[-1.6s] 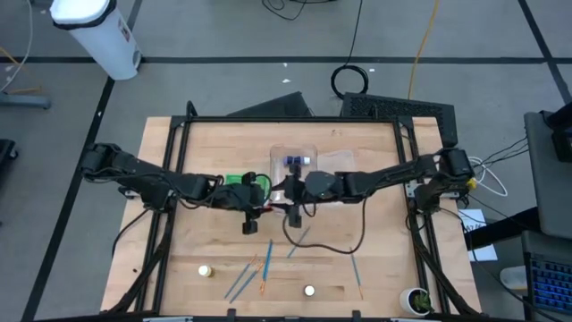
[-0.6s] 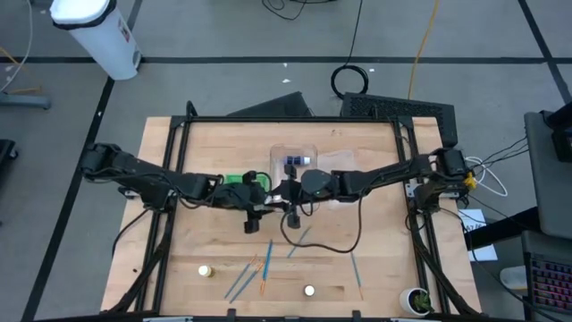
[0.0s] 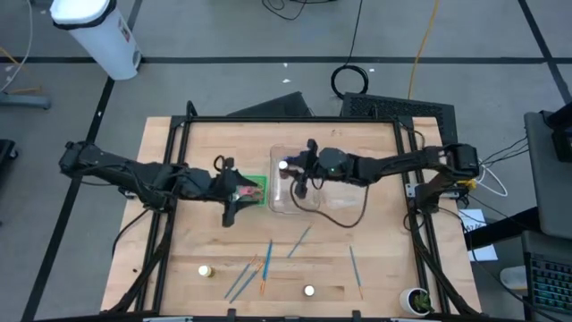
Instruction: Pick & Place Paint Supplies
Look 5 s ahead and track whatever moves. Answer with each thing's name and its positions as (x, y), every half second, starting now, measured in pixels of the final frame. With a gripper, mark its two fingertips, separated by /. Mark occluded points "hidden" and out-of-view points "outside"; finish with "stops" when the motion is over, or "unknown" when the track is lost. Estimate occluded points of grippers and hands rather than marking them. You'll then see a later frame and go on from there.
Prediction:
brown paint bottle: (309, 291) (309, 291) (309, 291) (309, 291) (309, 291) (309, 291) (309, 290) (304, 281) (300, 266) (297, 251) (294, 236)
robot's left gripper: (259, 184)/(260, 201) (261, 181)/(264, 197) (262, 181)/(264, 197) (261, 182)/(264, 197) (261, 185)/(263, 200) (265, 190)/(269, 203) (286, 204)/(287, 218) (287, 208)/(287, 222) (285, 219)/(285, 234) (295, 217)/(296, 233) (295, 217)/(296, 233)
robot's right gripper: (280, 168)/(281, 163) (273, 165)/(275, 161) (275, 166)/(278, 159) (275, 169)/(281, 154) (296, 238)/(291, 219) (318, 292)/(312, 273) (310, 301)/(306, 282) (305, 291)/(303, 284) (293, 249)/(292, 244) (291, 234)/(292, 230) (290, 236)/(290, 232)

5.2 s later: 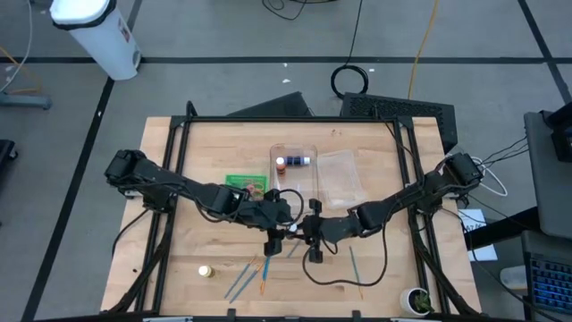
orange paint bottle: (281, 165) hidden hidden hidden hidden hidden (280, 181) (284, 185) (289, 191) stops
brown paint bottle: (293, 230) (294, 209) (296, 188) (297, 167) stops
robot's left gripper: (295, 219)/(296, 231) (291, 199)/(292, 207) (294, 164)/(296, 171) (298, 161)/(300, 167) (296, 158)/(299, 163) (295, 159)/(298, 164) (295, 160)/(299, 166) (292, 157)/(300, 168) (272, 156)/(277, 170) (222, 243)/(216, 262) (204, 257)/(202, 274)
robot's right gripper: (290, 235)/(290, 231) (300, 237)/(300, 223) (306, 231)/(306, 218) stops

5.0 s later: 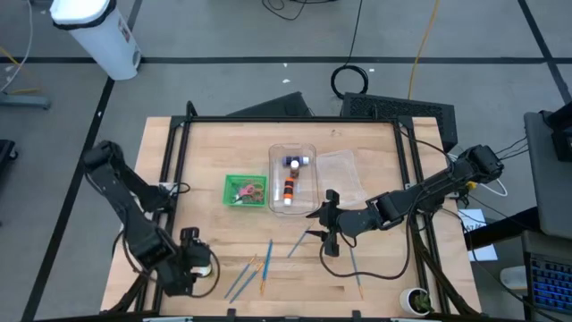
yellow paint bottle: (206, 271) (206, 271) (206, 272) (240, 217) (270, 171) (278, 167) (281, 170) stops
robot's left gripper: (204, 257)/(202, 274) (205, 261)/(204, 278) (207, 264)/(207, 272) (244, 228)/(244, 236) (265, 161)/(267, 168) (276, 159)/(277, 165) (279, 163)/(280, 169) (277, 157)/(281, 172) (267, 142)/(271, 161) (242, 155)/(243, 175) (219, 163)/(219, 181)
robot's right gripper: (305, 231)/(306, 218) (305, 231)/(306, 218) (305, 231)/(306, 218) (305, 231)/(306, 218) (305, 231)/(306, 218) (305, 231)/(306, 218) (306, 231)/(306, 218) (306, 231)/(306, 218) (306, 231)/(306, 218) (312, 250)/(311, 236) (311, 251)/(309, 237)

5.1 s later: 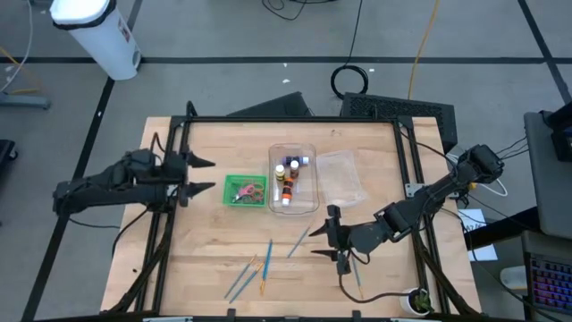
short blue paintbrush: (300, 241) (300, 241) (300, 241) (301, 241) (305, 244) (319, 255) (335, 262) (340, 264) (342, 264) (334, 259) (328, 255)
robot's right gripper: (311, 251)/(309, 237) (310, 259)/(307, 245) (299, 259)/(296, 247) (298, 252)/(296, 240) (304, 255)/(302, 244) (312, 271)/(309, 259) (335, 249)/(330, 238) (349, 250)/(344, 240) (346, 252)/(341, 242) (343, 248)/(342, 246) (341, 248)/(341, 248)

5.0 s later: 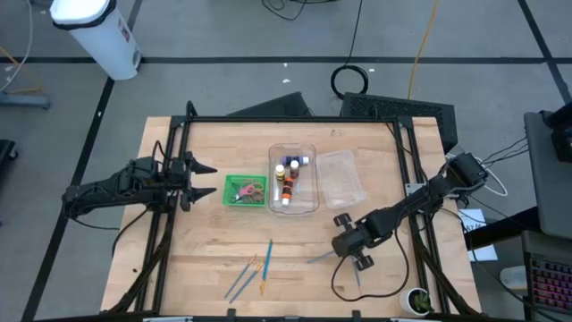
short blue paintbrush: (328, 255) (335, 223) (336, 181) (337, 174) (335, 185) stops
thin blue paintbrush: (357, 272) (357, 272) (357, 272) (357, 272) (357, 272) (357, 272) (357, 272) (357, 272) (353, 270) (335, 267) (308, 271)
robot's right gripper: (341, 248)/(341, 248) (327, 233)/(327, 233) (345, 186)/(345, 186) (350, 188)/(350, 187) (337, 186)/(341, 182) (328, 238)/(325, 229) outside/(335, 318) (363, 293)/(365, 281) (357, 294)/(360, 287) (351, 277)/(351, 273) (318, 270)/(318, 267)

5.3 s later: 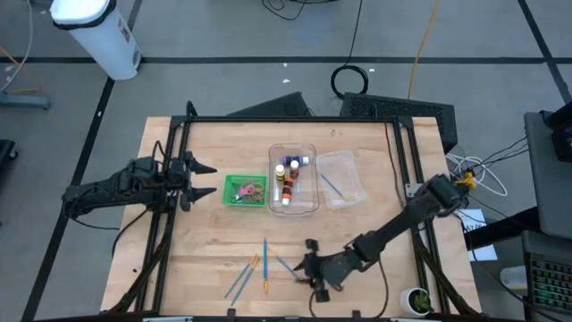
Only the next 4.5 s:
thin blue paintbrush: (293, 273) (293, 273) (297, 270) (299, 266) (317, 244) (339, 217) (341, 202) (344, 186) stops
robot's right gripper: (295, 282)/(294, 273) (282, 272)/(280, 257) (305, 259)/(305, 252) (312, 257)/(312, 256) (308, 257)/(308, 257) (325, 212)/(325, 212) (342, 180)/(342, 180) (341, 180)/(343, 178) (322, 187)/(325, 177) (327, 239)/(324, 226)

